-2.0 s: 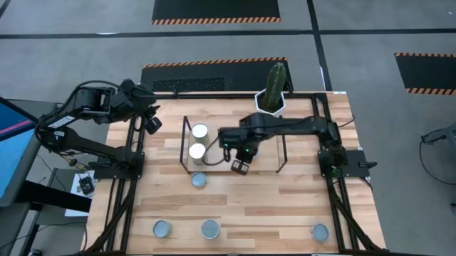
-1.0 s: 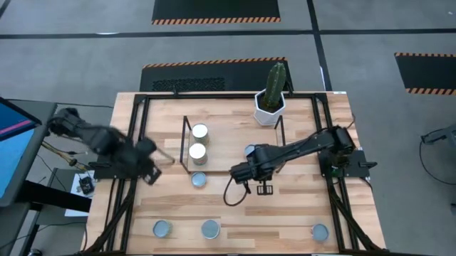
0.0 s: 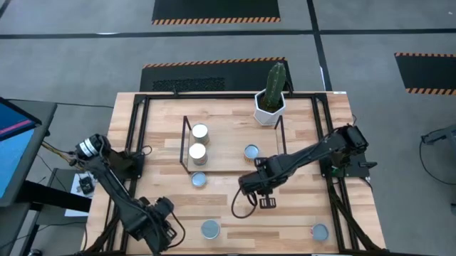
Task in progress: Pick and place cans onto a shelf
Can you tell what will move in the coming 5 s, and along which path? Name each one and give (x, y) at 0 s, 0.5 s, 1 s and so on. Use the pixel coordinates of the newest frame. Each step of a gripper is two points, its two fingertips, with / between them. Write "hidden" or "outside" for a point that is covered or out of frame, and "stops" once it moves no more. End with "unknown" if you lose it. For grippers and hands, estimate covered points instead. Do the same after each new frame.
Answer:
small green can: hidden hidden hidden hidden (202, 197) (228, 154) (225, 132) (235, 129) (242, 130) (244, 135) (244, 136)
robot's left gripper: (157, 218)/(163, 225) (153, 221)/(159, 227) (158, 224)/(162, 229) (175, 219)/(175, 219) (195, 191)/(195, 191) (221, 147)/(221, 147) (219, 124)/(219, 124) (232, 118)/(232, 118) (239, 125)/(239, 125) (243, 129)/(244, 130) (243, 126)/(244, 130)
robot's right gripper: (260, 189)/(260, 185) (261, 191)/(260, 187) (261, 192)/(260, 187) (268, 184)/(267, 180) (286, 170)/(286, 165) (291, 163)/(292, 158) (287, 158)/(289, 154) (283, 147)/(286, 144) stops

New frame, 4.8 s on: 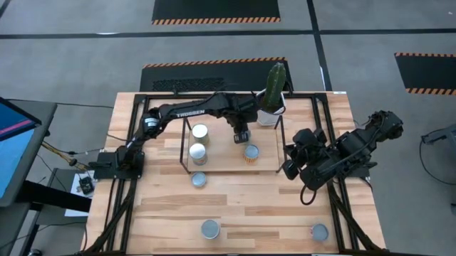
small pink and white can: (319, 233) (319, 233) (319, 233) (319, 233) (319, 233) hidden (294, 212) (284, 186) (267, 142) hidden hidden
robot's left gripper: (244, 125)/(244, 129) (222, 146)/(222, 150) (190, 174)/(192, 178) (195, 185)/(197, 188) (198, 186)/(200, 190) (198, 186)/(200, 190) (198, 186)/(200, 190) (198, 184)/(200, 188) (199, 181)/(201, 185) (199, 180)/(201, 184) (199, 177)/(201, 181)
robot's right gripper: (283, 148)/(286, 145) (289, 159)/(291, 155) (306, 203)/(308, 200) (327, 223)/(328, 218) (323, 229)/(324, 218) (316, 223)/(316, 219) (305, 212)/(305, 212) (269, 169)/(269, 169) (264, 126)/(264, 126) (257, 115)/(257, 115) (268, 128)/(268, 128)

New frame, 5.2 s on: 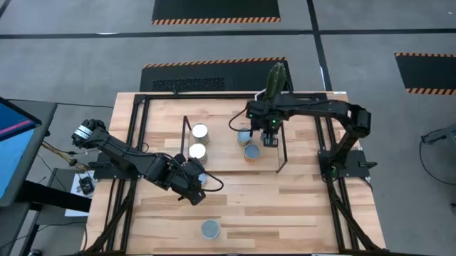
small flat silver can: (199, 180) (199, 180) (199, 180) (199, 180) (199, 180) (199, 180) hidden hidden (180, 193) stops
robot's left gripper: (199, 177)/(201, 181) (199, 177)/(201, 181) (199, 177)/(201, 181) (201, 179)/(203, 183) (194, 195)/(196, 201) (191, 192)/(193, 199) (201, 183)/(203, 190) (206, 177)/(209, 183) (206, 182)/(209, 188) (184, 197)/(185, 204) (175, 198)/(176, 206)
robot's right gripper: (269, 132)/(269, 132) (266, 133)/(266, 132) (266, 136)/(266, 133) (262, 129)/(263, 124) (280, 132)/(282, 127) (302, 133)/(303, 128) (304, 135)/(305, 130) (304, 136)/(305, 131) (304, 136)/(305, 130) (304, 136)/(305, 131) (301, 139)/(302, 133)

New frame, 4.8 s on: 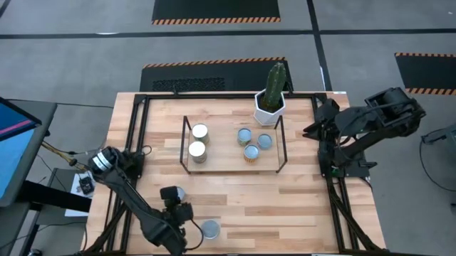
small flat silver can: (177, 194) (177, 194) (177, 194) hidden hidden hidden hidden hidden hidden (265, 155) (265, 155)
robot's left gripper: (182, 200)/(183, 208) (175, 200)/(176, 208) (179, 198)/(179, 206) (180, 197)/(181, 202) (191, 205)/(191, 205) (239, 154)/(239, 154) (266, 158)/(266, 158) (270, 166)/(270, 166) (265, 160)/(265, 160) (265, 161)/(265, 164) (229, 163)/(228, 168)
robot's right gripper: (303, 137)/(304, 131) (298, 143)/(299, 137) (297, 143)/(298, 138) (298, 143)/(298, 138) (298, 144)/(298, 138) (298, 145)/(299, 139) (299, 145)/(299, 139) (299, 146)/(300, 141) (302, 154)/(302, 148) (303, 155)/(303, 149) (286, 162)/(286, 156)

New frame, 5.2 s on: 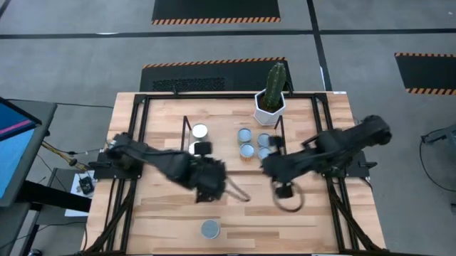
large silver-topped can: (210, 229) (210, 229) (210, 229) (210, 229) (209, 228) (209, 228) (208, 224) (215, 166) (217, 147) (219, 152) (221, 154)
robot's left gripper: (214, 167)/(214, 172) (175, 179)/(177, 183) (162, 175)/(163, 179) (159, 168)/(160, 173) (161, 169)/(161, 173) (161, 169)/(161, 174) (161, 169)/(161, 174) (161, 168)/(162, 173) (163, 165)/(163, 169) stops
robot's right gripper: (262, 173)/(262, 167) (231, 195)/(230, 189) (207, 215)/(207, 209) (212, 228)/(212, 217) (212, 226)/(213, 215) (213, 226)/(214, 217) (210, 219)/(210, 218) (223, 157)/(223, 157) (219, 142)/(219, 142) (223, 146)/(223, 146) (221, 148)/(222, 145)

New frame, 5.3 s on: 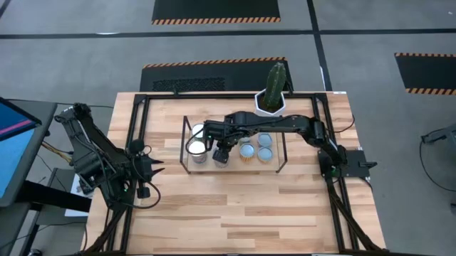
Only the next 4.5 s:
robot's left gripper: (164, 163)/(164, 167) (164, 163)/(164, 167) (164, 163)/(165, 167) (164, 162)/(165, 167) (162, 165)/(162, 170) (156, 186)/(155, 191) (155, 198)/(151, 202) (164, 196)/(161, 200) (180, 174)/(177, 178) (174, 158)/(172, 162)
robot's right gripper: (222, 146)/(223, 143) (220, 168)/(221, 165) (223, 166)/(224, 165) (222, 162)/(223, 161) (219, 173)/(220, 171) (244, 194)/(243, 191) (254, 215)/(253, 213) (259, 214)/(258, 212) (278, 198)/(276, 196) (291, 190)/(290, 188)

